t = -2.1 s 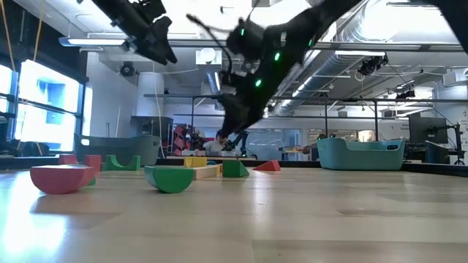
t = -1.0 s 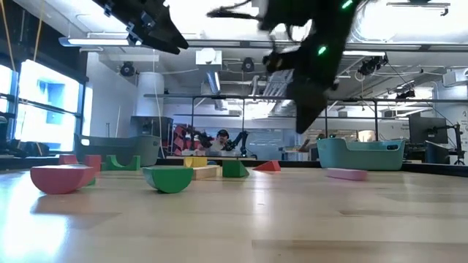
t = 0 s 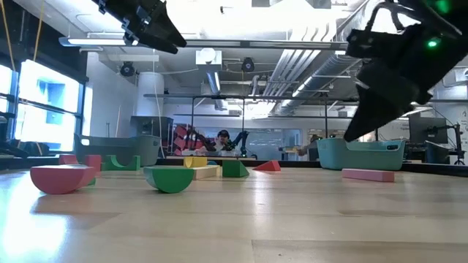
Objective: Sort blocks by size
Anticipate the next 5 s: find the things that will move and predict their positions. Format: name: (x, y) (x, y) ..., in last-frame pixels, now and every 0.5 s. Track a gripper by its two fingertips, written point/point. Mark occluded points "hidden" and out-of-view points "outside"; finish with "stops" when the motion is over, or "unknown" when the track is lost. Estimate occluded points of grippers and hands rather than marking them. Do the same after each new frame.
pink rectangular block: (368, 175) (368, 175) (368, 175) (359, 134) hidden hidden hidden hidden hidden hidden hidden
robot's left gripper: (178, 51)/(185, 45) (177, 51)/(184, 45) (176, 51)/(184, 46) (177, 48)/(185, 43) (179, 45)/(186, 40) (179, 45)/(186, 40) (180, 43)/(187, 38) (180, 39)/(187, 33) (188, 19)/(195, 10) (191, 19)/(196, 7) (123, 84)/(131, 79)
robot's right gripper: (346, 139)/(358, 134) (367, 138)/(385, 140) (356, 184)/(371, 183) (345, 155)/(352, 155) (348, 111)/(354, 111) (348, 158)/(354, 158) (343, 149)/(355, 148) (353, 104)/(360, 104) (270, 39)/(273, 47) (249, 91)/(255, 101) (252, 128)/(257, 134)

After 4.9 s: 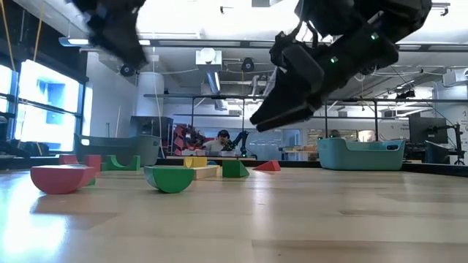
green arch block: (123, 163) (123, 163) (124, 163) (131, 163) (141, 164) (168, 132) (201, 94) (234, 55) (256, 48) (275, 49) (333, 56)
robot's left gripper: (137, 72)/(145, 67) (118, 121)/(128, 122) (122, 159)/(128, 163) (140, 162)/(147, 165) (141, 157)/(146, 160) (148, 169)/(150, 170) (192, 120)/(193, 120) (241, 37)/(241, 37) (243, 24)/(243, 24) (243, 30)/(243, 26) (242, 38)/(243, 26)
robot's right gripper: (251, 123)/(257, 130) (246, 127)/(252, 132) (247, 128)/(252, 133) (248, 130)/(253, 135) (249, 131)/(255, 137) (246, 129)/(255, 136) (231, 103)/(237, 105) (239, 85)/(248, 72) (233, 61)/(244, 50) (234, 55)/(240, 50) (320, 75)/(320, 81)

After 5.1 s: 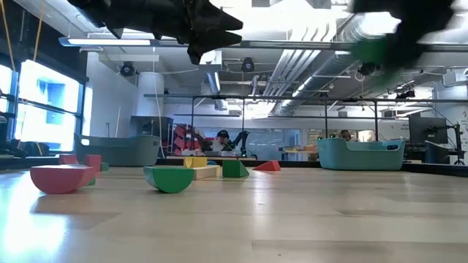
long natural wood block: (204, 172) (204, 172) (204, 172) (204, 172) (204, 172) (204, 172) (204, 172) (204, 172) (209, 173) stops
robot's left gripper: (242, 38)/(242, 27) (240, 43)/(241, 32) (240, 43)/(241, 33) (240, 42)/(242, 32) (239, 48)/(241, 38) (215, 92)/(219, 83) (170, 117)/(179, 113) (168, 143)/(179, 143) (184, 166)/(196, 165) (190, 171)/(211, 163) (190, 176)/(211, 173)
robot's right gripper: (386, 73)/(382, 86) outside outside outside (390, 99)/(392, 100) (263, 111)/(267, 115) (259, 115)/(268, 113) (265, 138)/(275, 139) (261, 138)/(271, 138) (264, 134)/(273, 133) (265, 135)/(273, 133)

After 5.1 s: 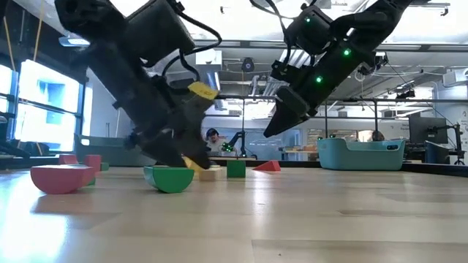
long natural wood block: (211, 174) (151, 170) (151, 170) (152, 169) (156, 164) (222, 83) (233, 43) (244, 47) (313, 84) (350, 136) hidden
robot's left gripper: (178, 175)/(198, 175) (152, 141)/(170, 141) (152, 159)/(139, 169) (149, 176)/(142, 180) (162, 162)/(161, 164) (227, 82)/(228, 81) (241, 35)/(242, 31) (241, 38)/(242, 32) (234, 67)/(237, 61) (232, 70)/(235, 64) (231, 72)/(233, 67)
robot's right gripper: (265, 136)/(273, 134) (265, 137)/(273, 135) (262, 139)/(269, 138) (261, 139)/(267, 139) (273, 113)/(275, 120) (276, 47)/(270, 63) (239, 11)/(238, 27) (240, 27)/(241, 32) (321, 80)/(325, 79) (342, 138)/(347, 137) (344, 153)/(348, 152)

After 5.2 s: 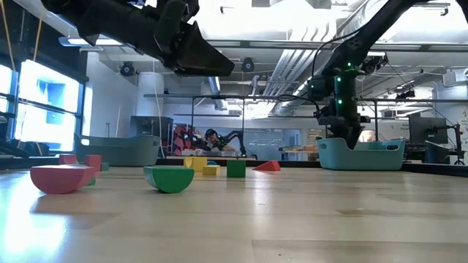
robot's left gripper: (231, 72)/(233, 67) (227, 80)/(230, 75) (198, 113)/(199, 113) (172, 95)/(167, 84) (176, 145)/(158, 135) (201, 125)/(203, 119) (184, 178)/(190, 183) (182, 180)/(183, 180) (12, 66)/outside outside outside
robot's right gripper: (344, 153)/(351, 152) (346, 119)/(354, 115) (300, 49)/(305, 56) (309, 63)/(309, 76) (330, 52)/(327, 71) (338, 47)/(335, 67) (339, 51)/(336, 71) (338, 58)/(337, 77) (336, 61)/(336, 79) stops

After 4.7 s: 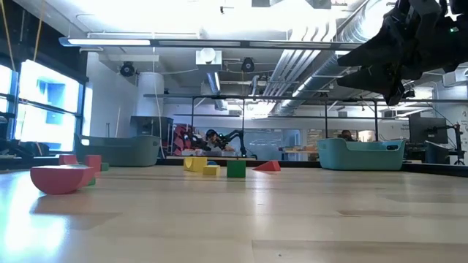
robot's left gripper: outside outside outside outside (116, 60)/(126, 51) (139, 89)/(149, 89) (185, 121)/(193, 124) (189, 146)/(201, 148) (214, 145)/(224, 145) (260, 140)/(267, 138) (275, 137)/(285, 134)
robot's right gripper: (337, 63)/(336, 81) (337, 65)/(337, 82) (338, 66)/(337, 83) (338, 66)/(337, 83) (338, 67)/(337, 84) (340, 78)/(341, 95) (340, 86)/(343, 103) (338, 110)/(344, 125) (335, 104)/(342, 120) (329, 104)/(336, 120) (326, 100)/(332, 117)

